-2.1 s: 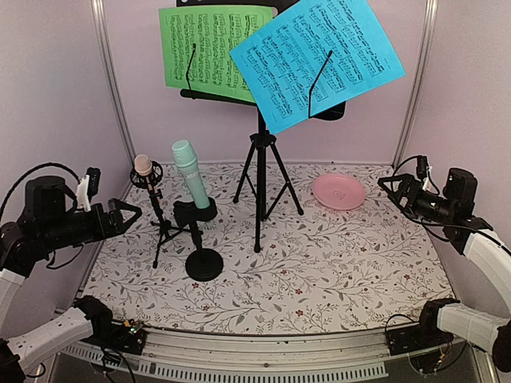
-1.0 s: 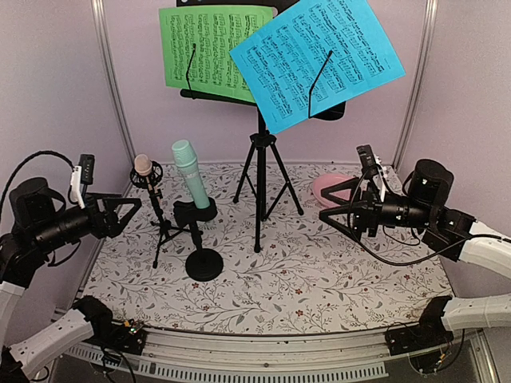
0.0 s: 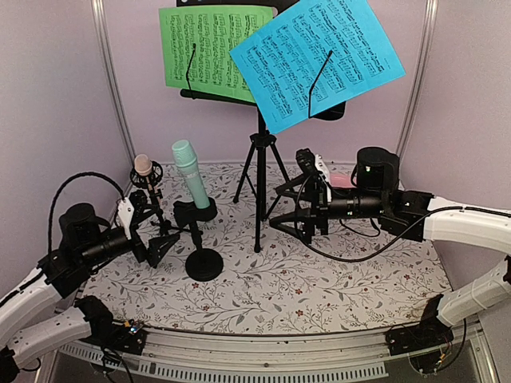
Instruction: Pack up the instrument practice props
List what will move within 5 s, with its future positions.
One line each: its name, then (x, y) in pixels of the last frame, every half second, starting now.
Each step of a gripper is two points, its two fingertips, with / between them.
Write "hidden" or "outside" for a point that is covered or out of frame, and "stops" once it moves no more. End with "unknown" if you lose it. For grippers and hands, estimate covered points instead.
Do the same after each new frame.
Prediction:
mint green toy microphone: (191, 173) (191, 173) (191, 173) (191, 173) (191, 173) (191, 173) (191, 173) (191, 173) (197, 187) (206, 212) (208, 219)
black round-base microphone stand: (199, 240) (199, 240) (199, 240) (199, 240) (199, 240) (199, 240) (199, 240) (199, 240) (199, 242) (200, 246) (202, 253)
robot's left gripper: (161, 209)/(180, 237) (160, 198)/(173, 222) (172, 198)/(177, 223) (178, 200)/(181, 222) (179, 212)/(183, 233) (179, 206)/(184, 228) (179, 203)/(183, 222) (181, 204)/(185, 223) (181, 206)/(184, 221) (183, 210)/(186, 226) (185, 216)/(188, 231)
robot's right gripper: (270, 223)/(277, 192) (261, 223)/(268, 193) (260, 225)/(266, 195) (259, 225)/(266, 195) (260, 225)/(267, 195) (259, 225)/(267, 195) (258, 225)/(265, 194) (257, 225)/(265, 194) (255, 222)/(263, 192) (232, 213)/(241, 182) (203, 215)/(213, 186)

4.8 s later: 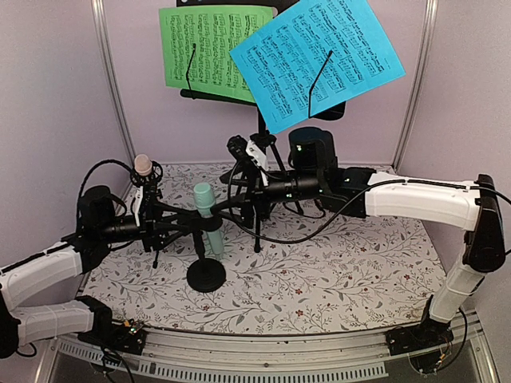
mint green toy microphone: (208, 217) (208, 222) (209, 224) (208, 219) (203, 196) (207, 163) (220, 139) (295, 152) (329, 198) (341, 251) (340, 273)
black round-base microphone stand: (202, 251) (203, 254) (203, 255) (204, 255) (204, 254) (203, 253) (205, 253) (213, 254) (236, 261) (264, 269) (274, 273)
robot's left gripper: (185, 214)/(188, 229) (185, 216)/(188, 232) (185, 218)/(188, 233) (185, 218)/(188, 233) (184, 216)/(187, 232) (182, 215)/(186, 230) (186, 218)/(190, 232) (194, 218)/(199, 232) (219, 224)/(223, 239) (250, 231)/(253, 248) (265, 233)/(268, 251)
robot's right gripper: (212, 212)/(221, 181) (198, 214)/(205, 194) (199, 207)/(204, 196) (197, 206)/(202, 194) (195, 179)/(201, 166) (200, 156)/(207, 142) (217, 113)/(227, 100) (299, 104)/(313, 97) (341, 161)/(353, 161) (333, 213)/(344, 214) (329, 238)/(340, 240)

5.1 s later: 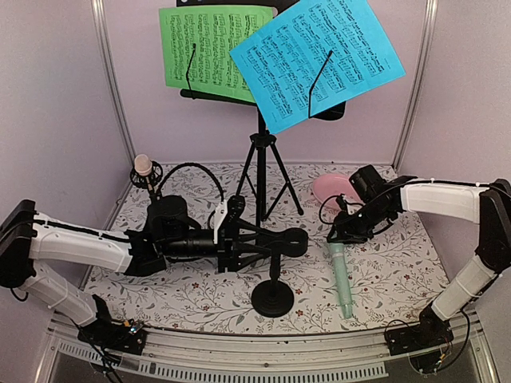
peach toy microphone: (145, 170) (145, 170) (145, 170) (145, 170) (145, 170) (145, 170) (145, 170) hidden hidden hidden (180, 170)
small black tripod microphone stand with ring mount: (160, 211) (160, 211) (160, 211) (160, 211) (160, 211) (160, 211) (160, 211) (160, 211) (160, 211) (157, 212) (173, 209)
robot's left gripper: (266, 233)/(270, 251) (268, 234)/(272, 252) (268, 233)/(272, 251) (265, 229)/(271, 250) (260, 214)/(272, 249) (186, 143)/(219, 159) (125, 199)/(160, 191) (135, 202)/(164, 193) (139, 193)/(160, 186) (142, 201)/(160, 196) (159, 199)/(168, 200)
robot's right gripper: (330, 240)/(341, 242) (330, 248)/(347, 250) (328, 234)/(348, 236) (322, 203)/(338, 207) (322, 201)/(338, 205) (326, 195)/(342, 199) (328, 196)/(345, 200) (335, 196)/(353, 200) (338, 199)/(356, 204) (338, 198)/(356, 203) (340, 194)/(358, 198)

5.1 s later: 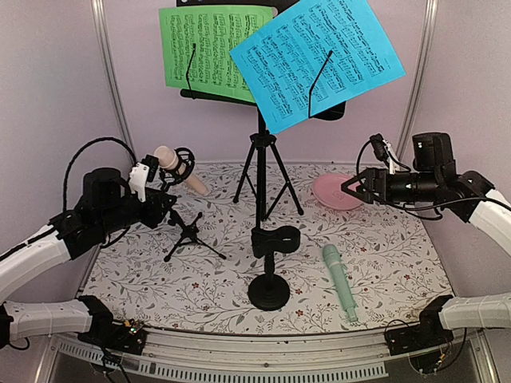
peach toy microphone: (180, 170) (206, 190) (222, 195) (235, 202) (237, 209) (238, 210) (238, 211) (237, 209) (236, 203) (242, 177) (263, 105)
small black tripod microphone stand with ring mount: (180, 207) (199, 227) (208, 231) (217, 238) stops
robot's left gripper: (166, 195)/(175, 198) (184, 209)/(189, 217) (198, 210)/(202, 219) (209, 216)/(213, 226) (210, 221)/(214, 231) (212, 224)/(216, 234) (212, 224)/(216, 234) (212, 226)/(216, 236) stops
robot's right gripper: (343, 187)/(357, 190) (339, 193)/(344, 185) (305, 208)/(307, 189) (243, 199)/(250, 174) (229, 198)/(240, 173) (223, 202)/(230, 182) (223, 201)/(228, 185) (222, 201)/(228, 186) (220, 188)/(227, 173) (219, 169)/(227, 152) (259, 78)/(270, 64)

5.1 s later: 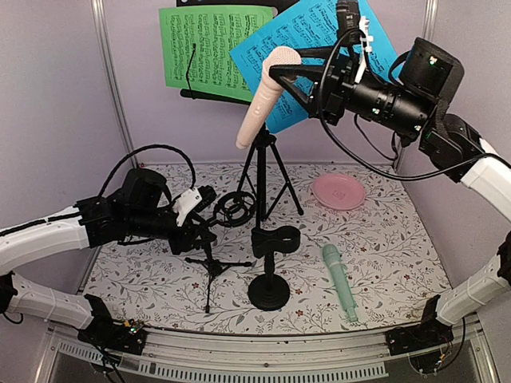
peach toy microphone: (267, 94) (334, 143) (353, 217) (365, 278) (366, 283) stops
small black tripod microphone stand with ring mount: (218, 241) (215, 239) (213, 240) (213, 239) (200, 229) (145, 198) (131, 193) (128, 198) (126, 203) stops
robot's left gripper: (209, 228)/(214, 237) (204, 226)/(210, 236) (196, 221)/(207, 238) (203, 229)/(209, 236) (189, 218)/(196, 226) (135, 187)/(145, 190) (120, 181)/(130, 181) (105, 187)/(133, 186) (101, 174)/(129, 171) (195, 210)/(207, 237) (263, 215)/(269, 245)
robot's right gripper: (271, 70)/(282, 56) (334, 116)/(348, 107) (344, 178)/(359, 175) (348, 245)/(362, 243) (342, 249)/(362, 247) (340, 229)/(359, 228) (343, 219)/(363, 217) (344, 215)/(364, 213) (345, 211)/(365, 209) (344, 192)/(363, 191) (347, 189)/(367, 189)

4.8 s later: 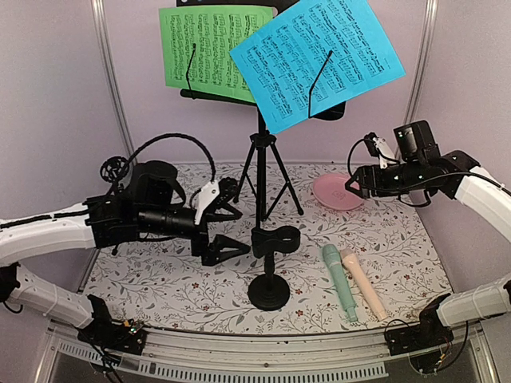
black round-base microphone stand: (271, 268) (271, 268) (271, 268) (263, 259) (208, 233) (150, 224) (131, 228) (121, 237) stops
robot's left gripper: (241, 217)/(249, 250) (277, 218)/(282, 243) (279, 231)/(284, 252) (272, 231)/(276, 246) (191, 196)/(200, 209) (130, 188)/(143, 195) (119, 199)/(135, 207) (106, 183)/(133, 195) (99, 145)/(131, 152) (130, 124)/(153, 122) (203, 114)/(222, 106)
robot's right gripper: (347, 186)/(367, 185) (348, 191)/(368, 190) (349, 194)/(369, 194) (349, 194)/(369, 194) (347, 194)/(367, 194) (343, 195)/(362, 196) (341, 193)/(360, 193) (336, 186)/(355, 186) (341, 169)/(359, 165) (395, 128)/(411, 111) (404, 84)/(422, 75)

